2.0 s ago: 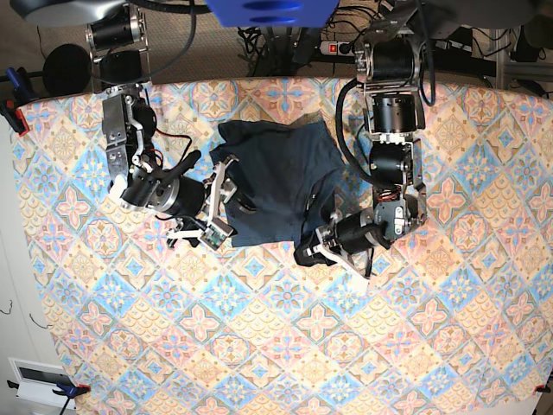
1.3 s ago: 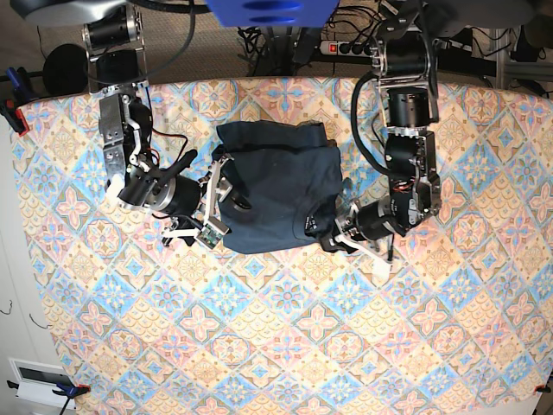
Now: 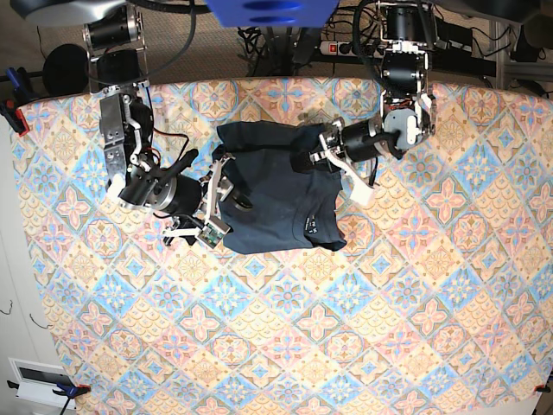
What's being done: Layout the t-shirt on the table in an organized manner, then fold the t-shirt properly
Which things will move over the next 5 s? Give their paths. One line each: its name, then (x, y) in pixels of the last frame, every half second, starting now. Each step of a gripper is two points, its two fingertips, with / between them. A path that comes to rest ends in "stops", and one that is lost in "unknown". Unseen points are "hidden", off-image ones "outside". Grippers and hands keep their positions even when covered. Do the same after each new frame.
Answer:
dark blue t-shirt: (278, 187) (278, 187) (271, 188) (264, 187) (262, 183) (261, 179) (260, 176) (260, 176) (255, 172) (266, 185) (266, 185)
robot's left gripper: (293, 159)/(293, 159) (335, 165)/(325, 173) (316, 159)/(300, 173) (289, 146)/(288, 146) (276, 129)/(275, 128) (295, 127)/(286, 125) (332, 136)/(317, 136) (293, 130)/(283, 127) (306, 147)/(296, 143) (320, 213)/(309, 210) (328, 179)/(318, 179)
robot's right gripper: (241, 199)/(225, 219) (239, 199)/(223, 219) (239, 200)/(223, 220) (239, 200)/(223, 220) (239, 201)/(222, 221) (204, 242)/(203, 244) (224, 240)/(224, 240) (223, 243)/(222, 243) (198, 222)/(198, 222) (172, 186)/(172, 186) (176, 191)/(176, 192)

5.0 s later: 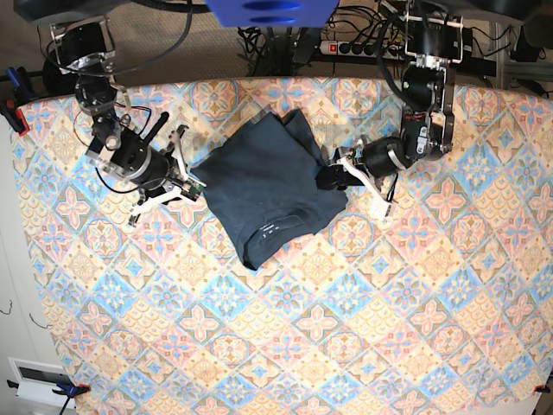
dark blue t-shirt: (266, 185) (256, 196) (254, 201) (254, 201) (256, 199) (257, 198) (223, 207) (184, 221) (168, 225) stops
robot's left gripper: (328, 179)/(318, 179) (304, 196)/(294, 197) (300, 224)/(290, 225) (388, 208)/(381, 211) (386, 205)/(379, 209) (386, 205)/(379, 208) (386, 205)/(379, 208) (385, 205)/(378, 208) (385, 212)/(378, 214) (379, 196)/(371, 199) (375, 197)/(368, 199)
robot's right gripper: (176, 191)/(176, 192) (213, 183)/(212, 183) (245, 191)/(244, 191) (286, 182)/(285, 182) (296, 174)/(296, 174) (298, 169)/(298, 169) (261, 177)/(261, 177) (201, 198)/(201, 199) (188, 204)/(187, 205) (138, 202)/(138, 203) (159, 154)/(159, 154)

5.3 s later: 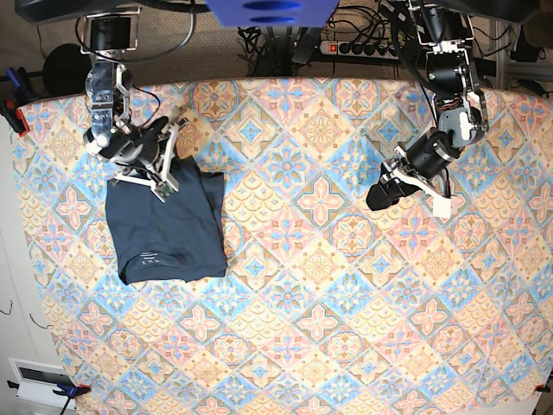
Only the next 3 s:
robot's left gripper: (375, 197)/(368, 199) (378, 192)/(369, 193) (403, 127)/(398, 127) (414, 54)/(414, 54) (394, 4)/(393, 4) outside (368, 18)/(368, 18)
robot's right gripper: (175, 157)/(174, 157) (176, 172)/(176, 172) (128, 125)/(128, 125) (88, 61)/(87, 61) outside (152, 9)/(152, 9) (179, 27)/(179, 27)

